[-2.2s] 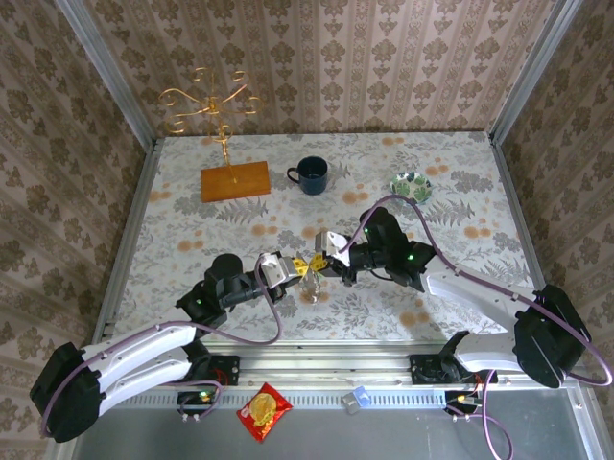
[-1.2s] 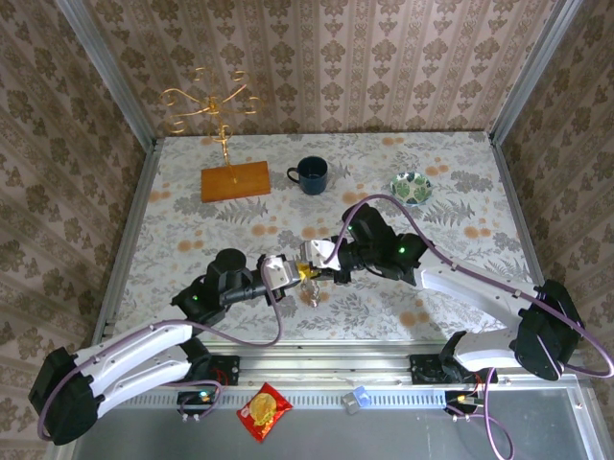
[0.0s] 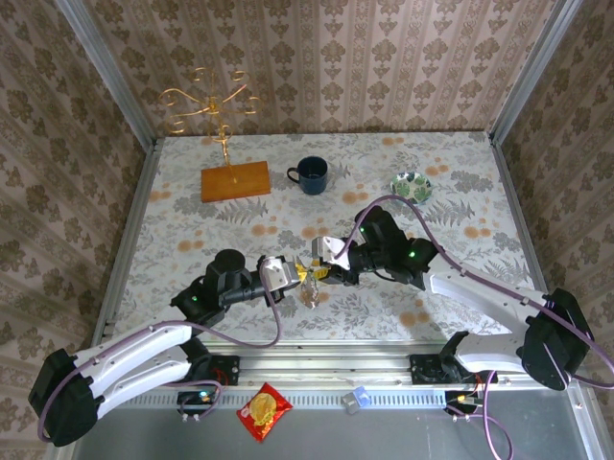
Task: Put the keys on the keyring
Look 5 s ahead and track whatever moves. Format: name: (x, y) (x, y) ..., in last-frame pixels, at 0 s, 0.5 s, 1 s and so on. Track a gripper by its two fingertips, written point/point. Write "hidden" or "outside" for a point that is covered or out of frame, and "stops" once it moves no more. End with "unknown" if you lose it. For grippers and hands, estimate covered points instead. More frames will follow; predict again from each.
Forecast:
robot's right gripper: (314, 274)/(313, 265) (313, 269)/(313, 268) (316, 271)/(316, 266) (318, 277)/(317, 266) (314, 272)/(314, 272) (319, 269)/(319, 269) (317, 272)/(317, 270) (327, 280)/(328, 267) (325, 278)/(326, 266) (322, 275)/(323, 267) (322, 271)/(322, 270)

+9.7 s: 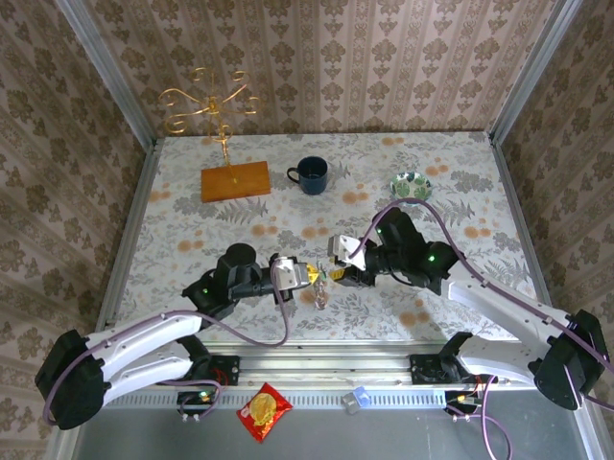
robot's right gripper: (330, 274)/(331, 262) (324, 275)/(325, 262) (322, 271)/(322, 271) (322, 271)/(322, 271) (321, 273)/(321, 272) (325, 272)/(325, 270) (326, 277)/(326, 268) (322, 273)/(324, 262) (319, 272)/(319, 270) stops

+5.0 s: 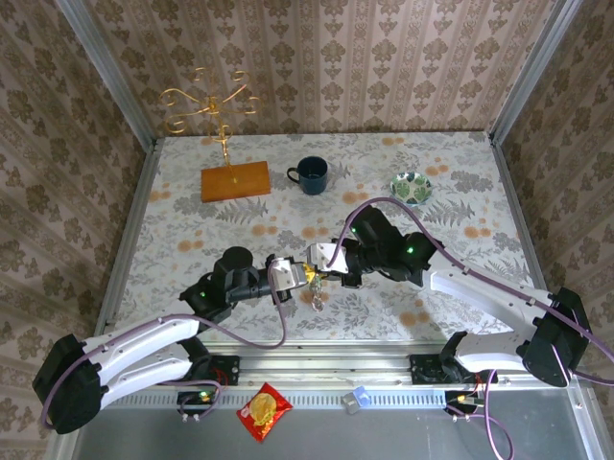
key with green tag: (317, 282) (319, 276) (321, 276) (321, 275) (322, 270) (324, 268) (324, 269) (323, 270) (324, 271) (322, 277) (320, 280)
robot's right gripper: (317, 272)/(317, 272) (325, 275)/(326, 264) (322, 274)/(322, 266) (324, 268)/(324, 268) (326, 274)/(327, 265) (322, 273)/(324, 262) (326, 276)/(328, 264) (322, 272)/(323, 264) (324, 270)/(324, 270) stops

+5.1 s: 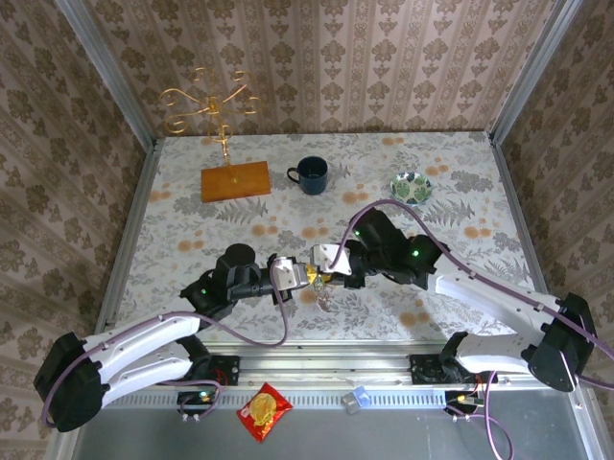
robot's right gripper: (322, 274)/(321, 267) (325, 275)/(325, 267) (325, 277)/(325, 267) (326, 276)/(327, 265) (324, 270)/(324, 265) (323, 270)/(323, 270) (323, 271)/(325, 262) (322, 274)/(323, 264) (330, 274)/(333, 263) (322, 285)/(324, 271) (318, 282)/(320, 272)

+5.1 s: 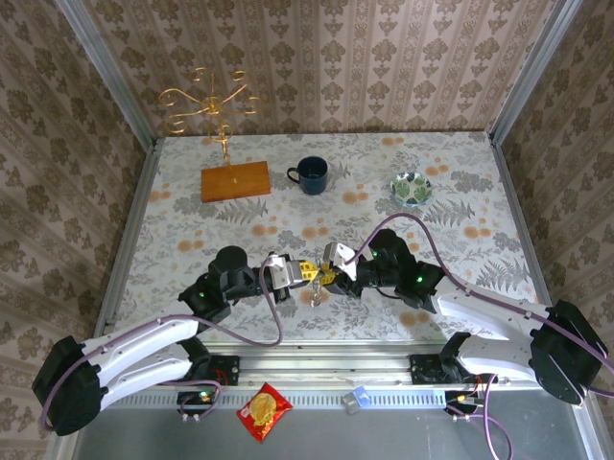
metal keyring plate: (317, 285) (320, 288) (303, 294) (285, 299) (271, 304) (287, 302) (302, 300) (313, 299) stops
key with green tag: (323, 273) (327, 271) (314, 276) (300, 282) (291, 287) (318, 289) (345, 291) (363, 292) stops
key with black tag: hidden hidden hidden hidden (284, 290) (301, 290) (317, 289) (328, 288) stops
robot's left gripper: (317, 270)/(317, 270) (316, 270)/(316, 270) (315, 271)/(315, 271) (290, 243)/(302, 263) (201, 225)/(228, 231) (194, 233)/(221, 234) (198, 234)/(225, 236) (198, 233)/(228, 236) (181, 233)/(219, 233) (180, 231)/(215, 230) (185, 226)/(219, 225)
robot's right gripper: (319, 280)/(320, 272) (323, 272)/(323, 271) (328, 271)/(328, 270) (331, 264)/(331, 263) (274, 281)/(274, 280) (307, 274)/(307, 274) (344, 281)/(344, 280) (379, 294)/(377, 283) (388, 228)/(405, 216) (407, 225)/(428, 221) (414, 211)/(437, 210)

